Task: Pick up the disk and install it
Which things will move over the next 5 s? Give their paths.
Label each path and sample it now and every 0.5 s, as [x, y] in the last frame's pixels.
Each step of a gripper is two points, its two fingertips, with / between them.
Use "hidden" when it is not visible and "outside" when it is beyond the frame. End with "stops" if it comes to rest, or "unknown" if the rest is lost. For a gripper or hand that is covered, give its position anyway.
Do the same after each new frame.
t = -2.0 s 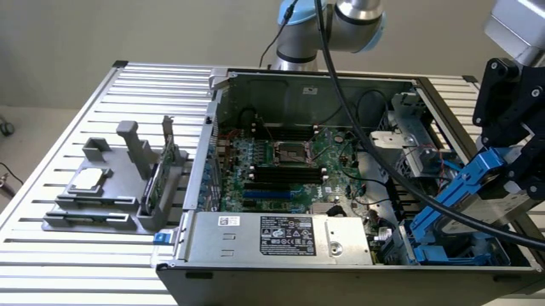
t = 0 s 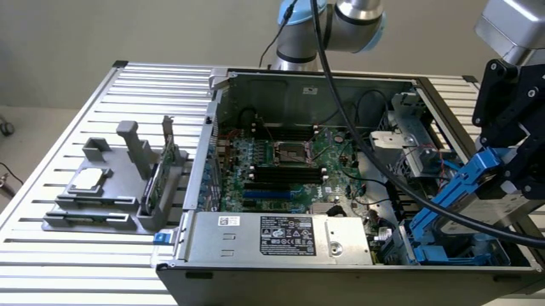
hard disk in blue caddy: [463, 200] [462, 200] [461, 201] [459, 202] [457, 203] [456, 205] [454, 206] [453, 208] [451, 209] [449, 211] [447, 214]
gripper: [472, 181]/[484, 201] [471, 181]/[483, 201] [470, 182]/[481, 202] [468, 184]/[479, 204] [466, 185]/[477, 205] [465, 187]/[476, 207] [463, 188]/[474, 208] [461, 190]/[472, 210] [458, 192]/[469, 212] [456, 194]/[465, 214] [453, 197]/[462, 216]

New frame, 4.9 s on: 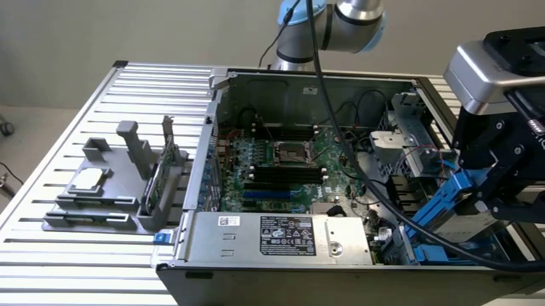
hard disk in blue caddy: [447, 212] [445, 220] [444, 228] [442, 235] stops
gripper: [453, 196]/[463, 216] [451, 198]/[460, 218] [449, 199]/[459, 220] [447, 197]/[459, 223] [447, 198]/[460, 224] [450, 201]/[463, 227] [454, 211]/[460, 223] [456, 220]/[456, 221] [454, 224]/[455, 224] [453, 226]/[454, 227] [452, 229]/[452, 230]

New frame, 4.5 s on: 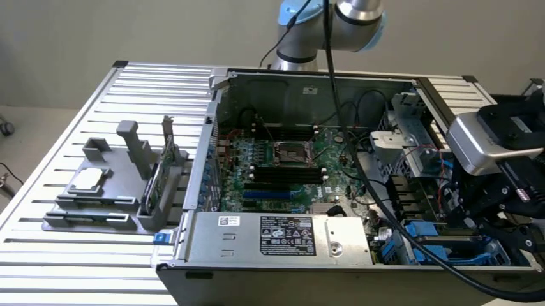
gripper: [453, 226]/[454, 227] [452, 229]/[452, 230] [450, 232]/[450, 233] [447, 235]/[447, 236] [446, 236]/[446, 237] [445, 238]/[445, 238] [446, 235]/[446, 236] [453, 230]/[453, 230] stops

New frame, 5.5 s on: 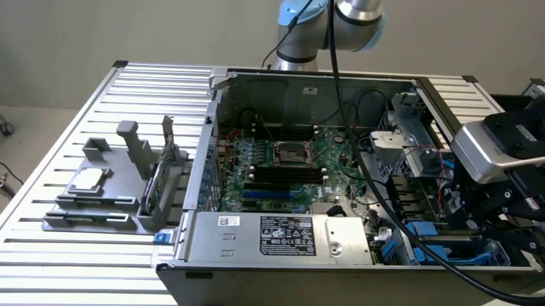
gripper: [455, 228]/[455, 229] [452, 223]/[458, 234] [451, 220]/[460, 236] [453, 219]/[462, 235] [457, 216]/[465, 233] [460, 215]/[468, 232] [462, 214]/[469, 231] [464, 214]/[469, 231] [465, 214]/[470, 230] stops

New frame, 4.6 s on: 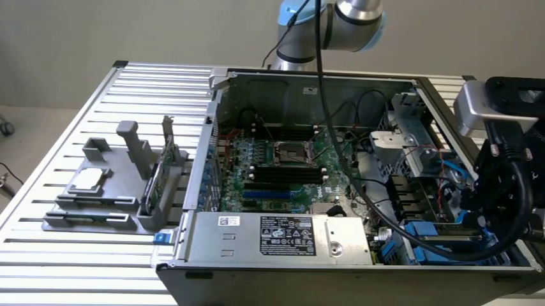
gripper: [467, 213]/[470, 230] [468, 213]/[470, 229] [470, 213]/[471, 229] [471, 213]/[471, 229] [473, 213]/[471, 228] [474, 214]/[471, 228] [476, 214]/[472, 228] [477, 214]/[472, 227] [478, 213]/[472, 226] [479, 211]/[472, 224] [482, 210]/[474, 222]

